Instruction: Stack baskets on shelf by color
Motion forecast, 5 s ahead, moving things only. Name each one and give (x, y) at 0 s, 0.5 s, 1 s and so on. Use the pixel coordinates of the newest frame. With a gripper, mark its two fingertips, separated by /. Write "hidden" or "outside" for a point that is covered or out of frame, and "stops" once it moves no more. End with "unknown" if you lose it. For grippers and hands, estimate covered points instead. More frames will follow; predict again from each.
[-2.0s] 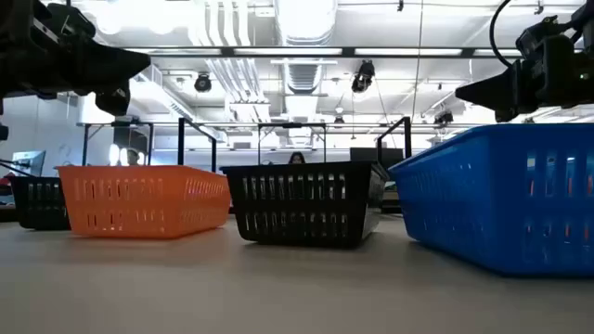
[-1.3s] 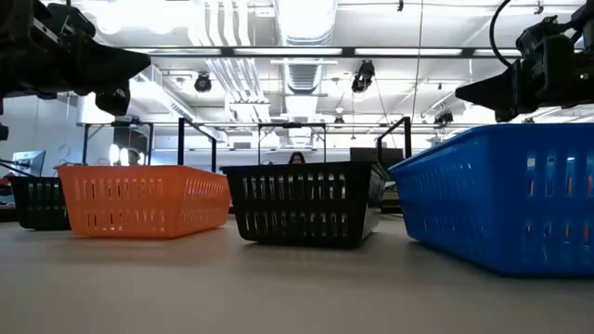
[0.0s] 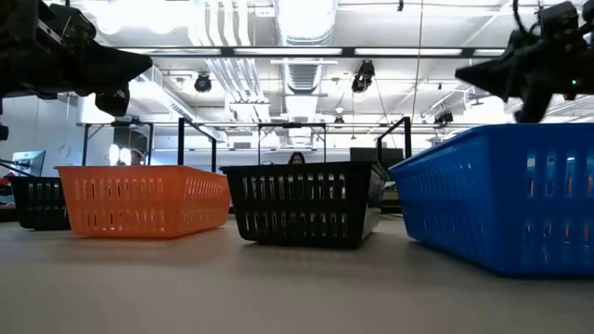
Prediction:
blue plastic basket: hidden hidden hidden hidden hidden hidden hidden hidden (364, 160) (367, 167) (369, 174)
robot's left gripper: (150, 71)/(150, 71) (150, 71)/(150, 71) (150, 71)/(150, 71) (151, 72)/(151, 72) (153, 78)/(153, 78) (156, 94)/(156, 94) stops
robot's right gripper: (456, 95)/(456, 95) (460, 74)/(460, 74) (451, 84)/(451, 84) (461, 145)/(461, 146) (445, 178)/(452, 177) (461, 208)/(462, 206) (431, 149)/(431, 149) (348, 129)/(348, 129) (358, 160)/(358, 160) (364, 172)/(364, 170) (358, 137)/(359, 135)

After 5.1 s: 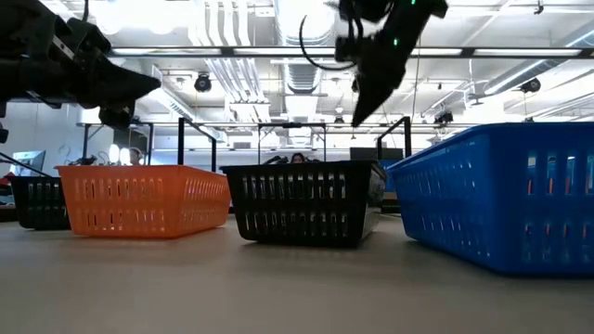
orange plastic basket: (145, 201) (145, 201) (145, 201) (146, 201) (151, 197) (166, 183) (260, 100) (293, 122) (306, 175) stops
robot's left gripper: (158, 90)/(158, 90) (168, 42)/(168, 42) (155, 58)/(155, 58) (129, 159)/(100, 164) (128, 171)/(107, 176) (129, 188)/(129, 188) (260, 55)/(260, 55) (289, 156)/(289, 156) (301, 171)/(301, 171) (299, 169)/(300, 171) (280, 115)/(278, 117)
robot's right gripper: (348, 127)/(349, 127) (344, 115)/(341, 120) (374, 96)/(374, 97) (382, 81)/(381, 83) (389, 76)/(388, 79) (392, 73)/(392, 75) (447, 44)/(443, 48) (438, 49)/(435, 52) (437, 48)/(435, 52) (438, 49)/(435, 53) (439, 61)/(436, 64)

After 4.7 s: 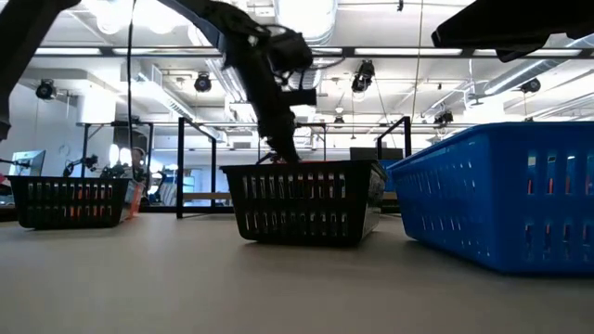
black plastic basket: (304, 203) (304, 203) (304, 203) (304, 203) (302, 199) (280, 160) (231, 90) (237, 155) (237, 171) (237, 176) (237, 176)
robot's left gripper: (294, 158)/(294, 162) (271, 89)/(262, 89) (274, 40)/(259, 19) (303, 111)/(299, 102) (308, 189)/(304, 198) (277, 130)/(277, 130) (244, 67)/(244, 67) (245, 144)/(245, 144) (241, 163)/(241, 163) (242, 164)/(242, 166) (245, 153)/(246, 158)
robot's right gripper: (438, 50)/(435, 53) (434, 68)/(431, 70) (408, 85)/(407, 87) (425, 41)/(421, 48) (460, 14)/(452, 22) (469, 28)/(461, 35) (470, 65)/(462, 70) (468, 88)/(460, 92) (466, 82)/(459, 88) stops

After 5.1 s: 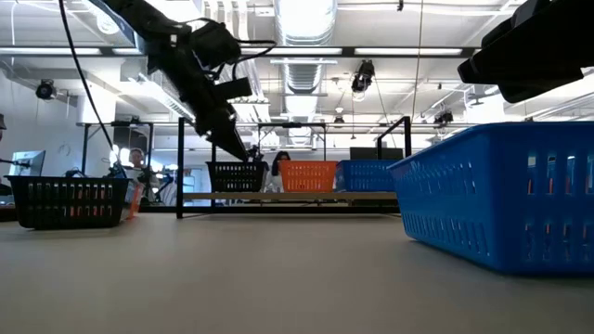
orange plastic basket: (570, 206) (570, 206) (570, 206) (570, 206) (571, 195) (544, 148) (394, 129) (307, 132) (311, 158) (309, 166) (310, 171)
robot's left gripper: (243, 151)/(243, 155) (240, 121)/(239, 121) (230, 43)/(220, 32) (243, 58)/(236, 44) (247, 58)/(242, 44) (248, 55)/(243, 39) (247, 60)/(243, 43) (246, 98)/(243, 85) (245, 101)/(242, 89) (245, 100)/(242, 88) (241, 93)/(236, 78)
robot's right gripper: (467, 82)/(459, 87) (453, 56)/(448, 61) outside outside outside outside (341, 51)/(341, 51) (311, 136)/(311, 136) (312, 146)/(312, 146) (310, 143)/(311, 141) (309, 121)/(306, 123)

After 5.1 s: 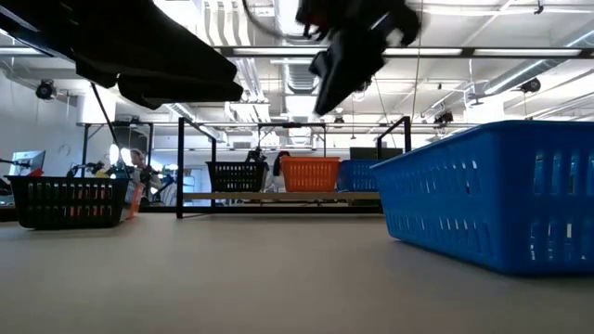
blue plastic basket: (510, 198) (510, 198) (510, 198) (509, 197) (497, 187) (456, 138) (366, 88) (358, 136) (364, 150) (368, 162) (370, 172)
robot's right gripper: (323, 111)/(319, 114) (561, 87)/(539, 95) outside/(526, 128) (592, 165)/(570, 168) outside/(569, 186) (543, 155)/(542, 155) (353, 92)/(353, 92) (360, 134)/(360, 134) (365, 150)/(365, 150) (362, 156)/(361, 154) (352, 139)/(351, 139)

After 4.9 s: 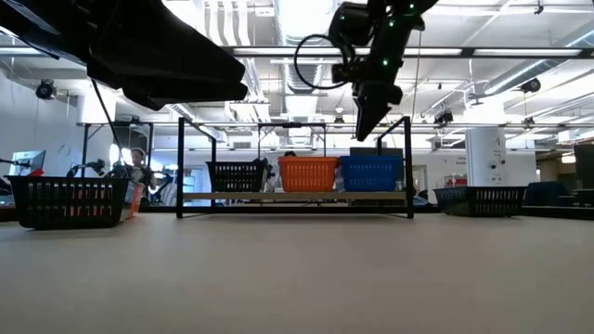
black plastic basket: (71, 202) (71, 202) (72, 202) (92, 188) (183, 119) (274, 49) (239, 136) (239, 153) (238, 160) (237, 167) (237, 173)
robot's left gripper: (243, 92)/(241, 76) (179, 18)/outside (70, 147)/(64, 146) (79, 192)/(78, 201) (117, 155)/(117, 155) (269, 42)/(269, 42) (236, 132)/(236, 132) (236, 146)/(236, 146) (237, 123)/(237, 125) (194, 67)/(190, 64) (15, 54)/outside
robot's right gripper: (357, 143)/(356, 140) (332, 156)/(328, 157) (348, 150)/(345, 152) (329, 225)/(328, 222) (367, 196)/(365, 195) (397, 138)/(395, 138) (389, 177)/(386, 176) (388, 176)/(385, 175) (388, 175)/(385, 175) (387, 190)/(385, 188) (381, 188)/(378, 186)

